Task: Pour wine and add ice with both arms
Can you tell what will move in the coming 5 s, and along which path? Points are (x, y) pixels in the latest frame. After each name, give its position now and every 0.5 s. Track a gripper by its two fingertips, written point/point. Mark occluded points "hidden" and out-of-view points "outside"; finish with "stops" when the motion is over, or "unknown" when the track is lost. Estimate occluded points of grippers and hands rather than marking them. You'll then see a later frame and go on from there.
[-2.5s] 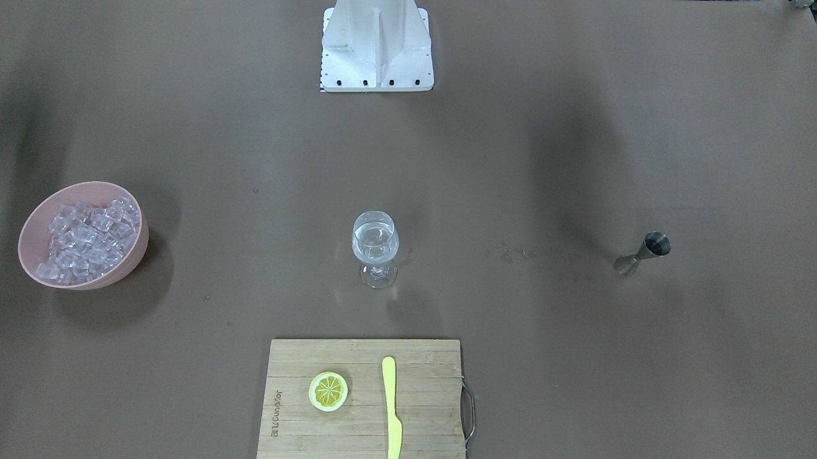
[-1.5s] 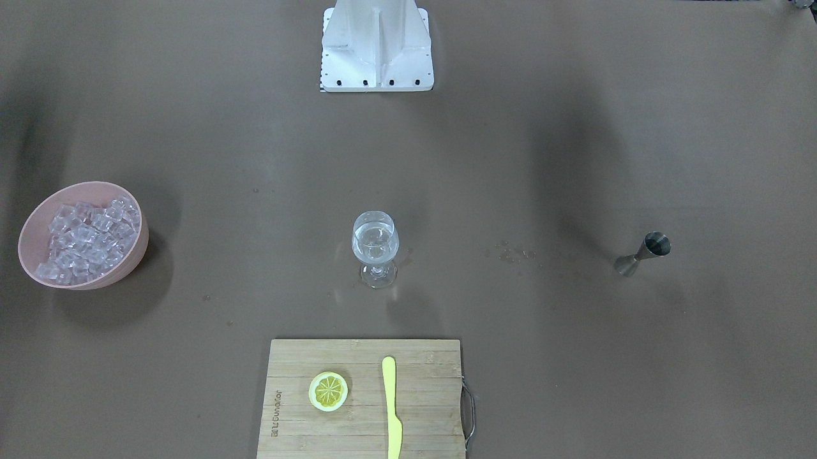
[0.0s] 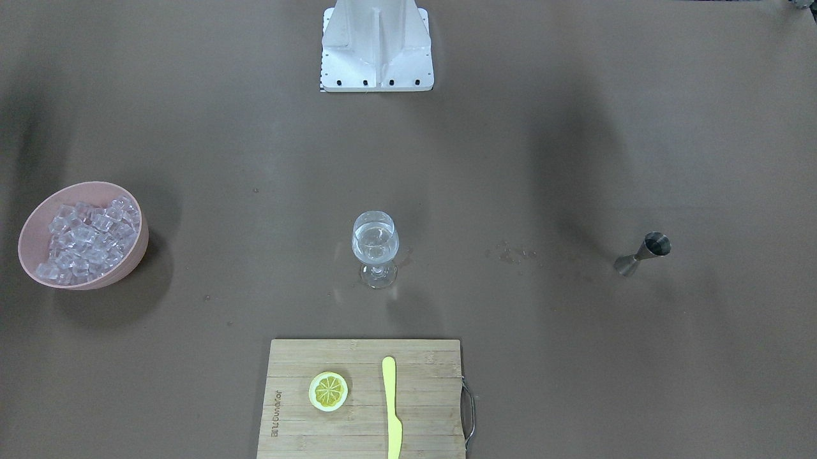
robot's left gripper: outside outside outside outside (799, 143)/(748, 139) (718, 152)/(671, 159) (690, 156)/(645, 169) (672, 169)/(630, 184) (669, 190)/(630, 206) (669, 200)/(631, 216) (650, 220)/(614, 238)

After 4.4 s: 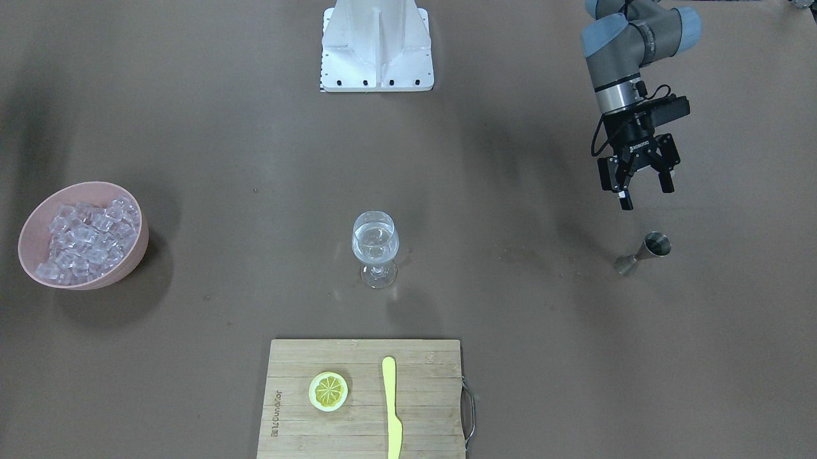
robot's left gripper: (669, 197)/(631, 213) (654, 216)/(617, 233) (650, 225)/(613, 243) (652, 231)/(615, 250) (653, 237)/(616, 256) (668, 241)/(632, 262) (666, 247)/(630, 268) (667, 252)/(636, 270) (659, 261)/(640, 272) (660, 264)/(645, 273) (659, 266)/(647, 273)

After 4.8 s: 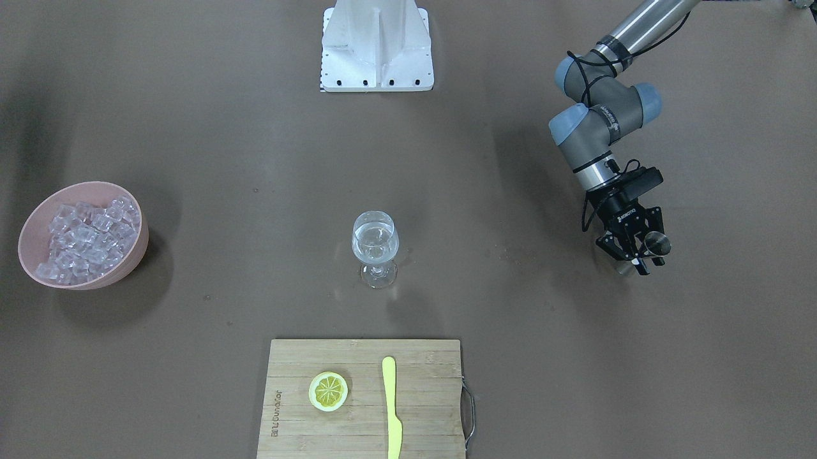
steel jigger: (643, 252) (644, 252) (646, 249) (635, 237) (611, 217) (555, 208) (496, 200) (453, 193) (431, 187) (408, 181) (400, 179)
robot's left gripper: (660, 265)/(647, 273) (658, 266)/(648, 272) (659, 264)/(649, 270) (659, 259)/(648, 264) (625, 243)/(611, 247) (567, 239)/(552, 241) (499, 227)/(484, 227) (448, 210)/(434, 207) (417, 203)/(403, 198) (404, 205)/(391, 200) (405, 201)/(392, 196)

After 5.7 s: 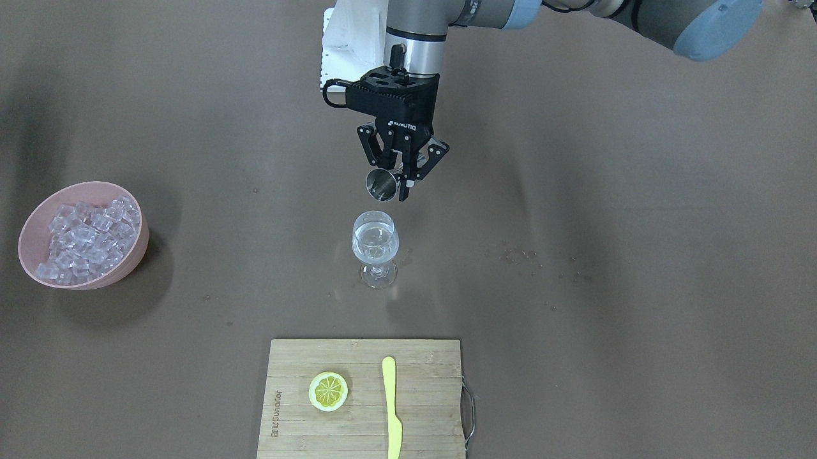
steel jigger: (394, 179) (398, 180) (401, 181) (404, 182) (408, 182) (411, 182) (413, 182) (416, 182) (494, 209) (579, 240) (665, 270)
robot's left gripper: (406, 200)/(393, 196) (411, 198)/(398, 194) (414, 200)/(402, 197) (424, 200)/(412, 197) (426, 200)/(415, 196) (437, 203)/(427, 199) (432, 203)/(423, 199) (438, 201)/(428, 197) (513, 224)/(497, 221) (605, 262)/(585, 262) (663, 292)/(646, 294)

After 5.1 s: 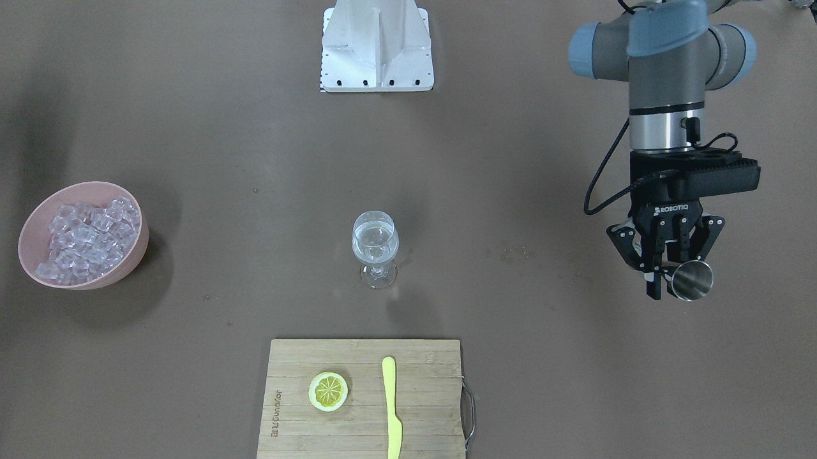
steel jigger: (674, 273) (702, 280) (730, 288) (749, 289) (742, 276) (725, 271) (707, 268) (687, 271) (675, 271) (669, 271) (665, 273)
robot's left gripper: (669, 294)/(651, 296) (712, 303)/(696, 306) (749, 315)/(736, 320) (757, 305)/(746, 309) (749, 297)/(738, 301) (729, 290)/(718, 294) (708, 286)/(698, 291) (694, 290)/(683, 295) (681, 289)/(671, 293) stops
robot's right gripper: outside outside (27, 178)/outside (64, 191)/(2, 194) (76, 211)/(16, 214) (89, 218)/(32, 221) (94, 219)/(37, 221) stops

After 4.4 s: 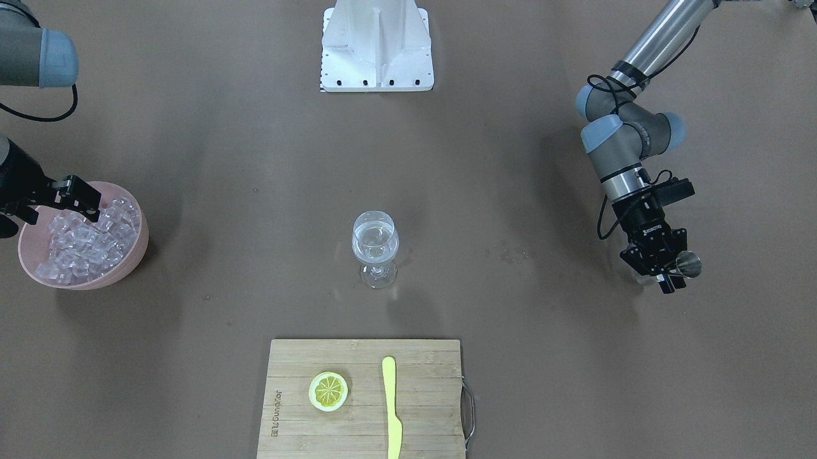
robot's left gripper: (680, 288)/(670, 292) (681, 287)/(670, 292) (683, 286)/(668, 292) (688, 279)/(657, 292) (692, 272)/(653, 288) (708, 253)/(667, 267) (703, 245)/(661, 258) (704, 224)/(654, 233) (742, 229)/(687, 237) (802, 220)/(743, 224) outside/(763, 215)
robot's right gripper: (96, 218)/(40, 220) (96, 218)/(40, 220) (96, 218)/(40, 220) (97, 218)/(40, 220) (97, 218)/(40, 220) (97, 218)/(40, 220) (97, 217)/(40, 219) (95, 212)/(38, 214) (100, 217)/(44, 219) (108, 222)/(52, 225) (111, 225)/(61, 229)

